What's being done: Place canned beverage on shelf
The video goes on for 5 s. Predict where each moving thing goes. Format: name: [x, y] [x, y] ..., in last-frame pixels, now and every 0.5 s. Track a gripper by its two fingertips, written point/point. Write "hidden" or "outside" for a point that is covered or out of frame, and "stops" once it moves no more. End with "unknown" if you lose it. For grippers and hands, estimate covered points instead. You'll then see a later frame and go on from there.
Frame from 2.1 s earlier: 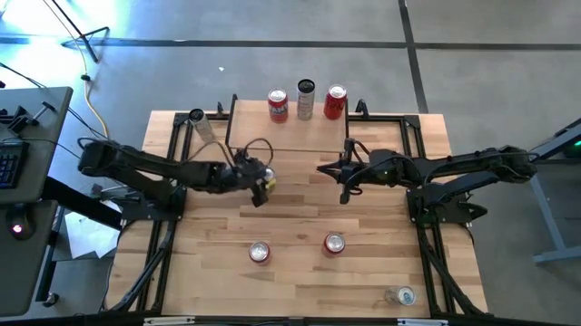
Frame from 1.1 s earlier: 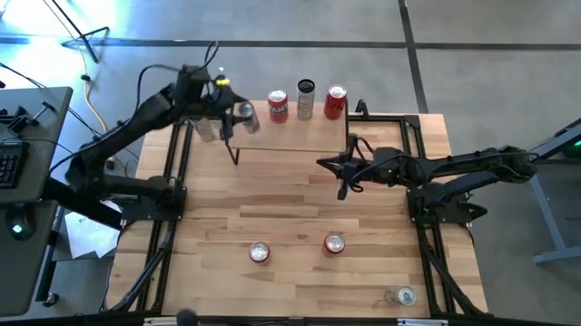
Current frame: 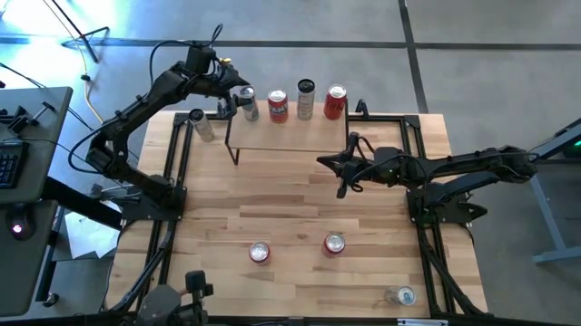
robot's left gripper: [249, 85]/[251, 101] [244, 77]/[249, 93] [234, 84]/[238, 98] [238, 123]/[240, 128] [240, 142]/[240, 142] [241, 146]/[241, 146] [241, 146]/[241, 146] [241, 148]/[241, 148] [242, 151]/[242, 151] stops
robot's right gripper: [317, 159]/[317, 159] [317, 158]/[317, 158] [317, 158]/[317, 158] [317, 158]/[317, 158] [310, 162]/[310, 162] [296, 170]/[296, 170] [296, 187]/[297, 181] [296, 190]/[299, 180] [332, 208]/[336, 201] [371, 241]/[382, 234] [389, 277]/[410, 269]

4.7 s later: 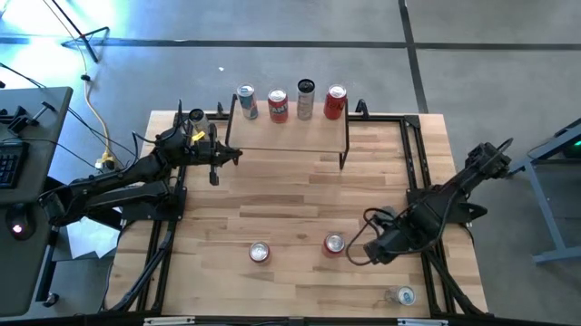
slim blue and silver can: [400, 295] hidden hidden hidden hidden [313, 226] [299, 189] [301, 180] [299, 180] hidden [299, 180]
robot's left gripper: [243, 153]/[243, 153] [243, 153]/[243, 153] [243, 153]/[243, 153] [243, 153]/[243, 154] [243, 153]/[243, 153] [244, 157]/[244, 157] [245, 159]/[245, 159] [247, 164]/[247, 164] [247, 168]/[247, 168] [248, 174]/[248, 174] [248, 180]/[248, 180]
robot's right gripper: [381, 255]/[398, 246] [394, 290]/[414, 283] [395, 297]/[415, 289] [398, 301]/[413, 293] [377, 284]/[391, 277] [317, 220]/[326, 208] [300, 187]/[308, 178] [299, 184]/[309, 174] [297, 184]/[307, 173] [305, 181]/[305, 179] [311, 201]/[311, 201]

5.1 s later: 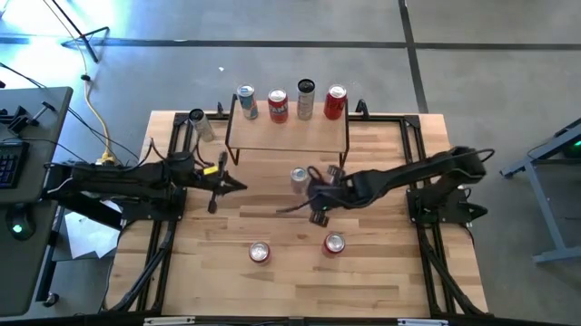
slim blue and silver can: [299, 180] [299, 180] [296, 182] [293, 184] [291, 185] [291, 183] [292, 179] [292, 176] [290, 176] stops
robot's left gripper: [248, 188]/[248, 188] [264, 203]/[264, 203] [282, 196]/[282, 196] [284, 195]/[284, 195] [283, 183]/[283, 183] [283, 191]/[283, 191] [285, 175]/[285, 175] [272, 170]/[272, 170] [270, 170]/[273, 178] stops
robot's right gripper: [313, 194]/[313, 194] [310, 173]/[310, 173] [301, 187]/[301, 187] [303, 177]/[303, 177] [300, 190]/[300, 190] [302, 178]/[302, 178] [298, 186]/[298, 186] [304, 180]/[304, 180] [297, 177]/[297, 177] [305, 172]/[305, 172] [288, 182]/[288, 182]

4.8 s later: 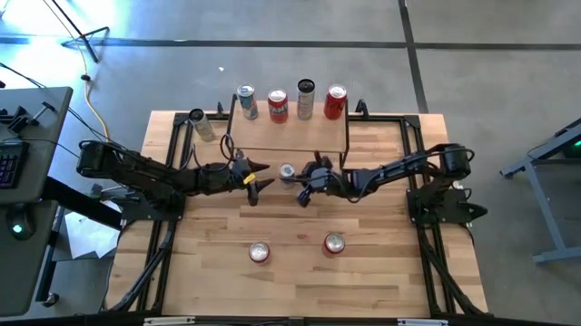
slim blue and silver can: [287, 176] [286, 176] [284, 177] [282, 177] [281, 177] [280, 177] [280, 177] [280, 176] [273, 169] [253, 141] [248, 128]
robot's left gripper: [270, 167]/[274, 179] [269, 168]/[274, 180] [269, 168]/[274, 180] [270, 170]/[274, 182] [268, 166]/[273, 178] [269, 167]/[275, 181] [276, 165]/[283, 180] [280, 165]/[285, 176] [276, 159]/[279, 171] [249, 126]/[252, 140] [247, 108]/[250, 120]

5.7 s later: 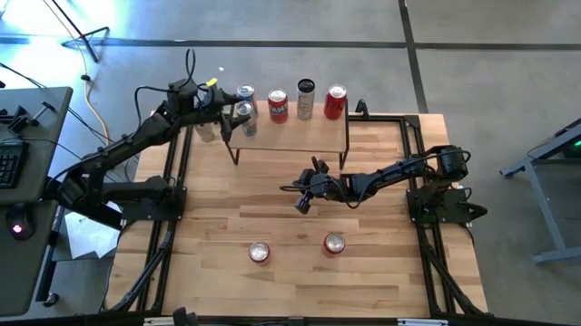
red soda can: [260, 253] [260, 253] [260, 253] [260, 253] [260, 253] [259, 253] [258, 251] [260, 222] [273, 158] [278, 132] [277, 128]
robot's left gripper: [244, 100]/[250, 116] [233, 103]/[238, 120] [241, 173]/[241, 173] stops
robot's right gripper: [293, 183]/[293, 183] [293, 181]/[293, 181] [284, 196]/[284, 196] [275, 222]/[275, 221] [255, 262]/[256, 239] [254, 263]/[255, 239] [252, 259]/[252, 240] [251, 242]/[249, 223] [267, 159]/[268, 141] [272, 136]/[272, 119] [271, 130]/[272, 114]

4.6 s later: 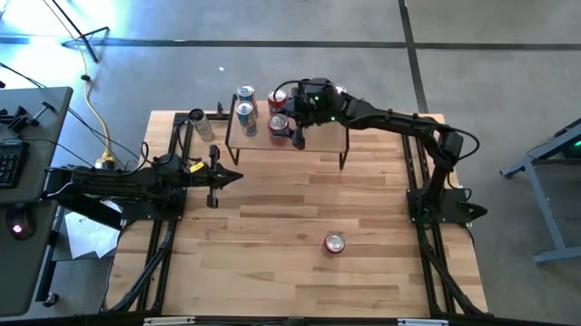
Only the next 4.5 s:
robot's left gripper: [243, 176]/[243, 176] [243, 176]/[243, 176] [243, 176]/[243, 176] [243, 176]/[243, 176] [243, 176]/[243, 176] [243, 176]/[243, 177] [243, 177]/[243, 177] [243, 176]/[243, 176] [235, 153]/[235, 153] [210, 127]/[210, 127]
robot's right gripper: [273, 133]/[273, 116] [271, 131]/[271, 114] [270, 129]/[271, 111] [270, 125]/[273, 108] [270, 126]/[272, 108] [270, 127]/[272, 109] [269, 127]/[272, 105] [271, 129]/[274, 106] [283, 135]/[283, 134] [309, 162]/[309, 162]

